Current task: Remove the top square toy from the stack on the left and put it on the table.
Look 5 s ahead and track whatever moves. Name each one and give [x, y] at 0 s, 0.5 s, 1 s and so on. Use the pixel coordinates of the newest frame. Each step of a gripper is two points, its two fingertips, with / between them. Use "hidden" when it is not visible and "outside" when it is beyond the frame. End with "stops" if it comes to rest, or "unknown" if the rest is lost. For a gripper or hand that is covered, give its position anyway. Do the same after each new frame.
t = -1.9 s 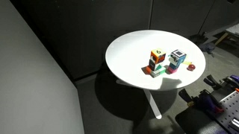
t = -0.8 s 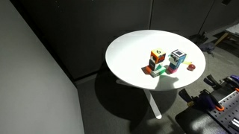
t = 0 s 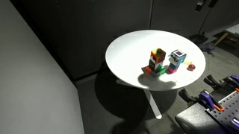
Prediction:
gripper: [211, 8]/[199, 11] [199, 14]/[187, 18] [199, 14]/[187, 18] [199, 14]/[187, 19] [190, 16]/[179, 20] [180, 21]/[169, 25] [171, 28]/[161, 32] [165, 35]/[155, 40] [162, 42]/[153, 46] [160, 45]/[151, 49] [162, 47]/[152, 51]

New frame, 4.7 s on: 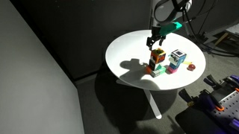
orange and yellow number cube: [158, 56] [158, 56] [158, 56] [158, 56] [158, 56] [159, 53] [163, 47] [166, 43] [167, 41] [165, 42] [167, 44]
gripper: [160, 46]/[151, 50] [163, 47]/[153, 52] [164, 49]/[154, 53] [165, 50]/[155, 55] [164, 52]/[157, 55] [162, 50]/[158, 52] [167, 44]/[163, 46] [171, 40]/[168, 41] [171, 39]/[167, 40] [168, 40]/[165, 41] [170, 42]/[167, 43]

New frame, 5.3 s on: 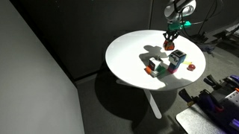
orange and yellow number cube: [169, 45] [173, 47] [173, 48] [172, 49] [169, 47] [168, 49] [164, 53] stops
gripper: [171, 43]/[169, 44] [175, 45]/[172, 46] [176, 47]/[174, 47] [175, 47]/[172, 47] [172, 45]/[169, 46] [171, 46]/[167, 47] [171, 43]/[162, 44] [166, 37]/[156, 38] [165, 33]/[155, 35] [169, 31]/[159, 34] [173, 28]/[162, 31]

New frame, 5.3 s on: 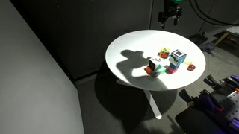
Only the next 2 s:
gripper: [176, 25]/[164, 29] [180, 23]/[168, 26] [181, 20]/[168, 23] stops

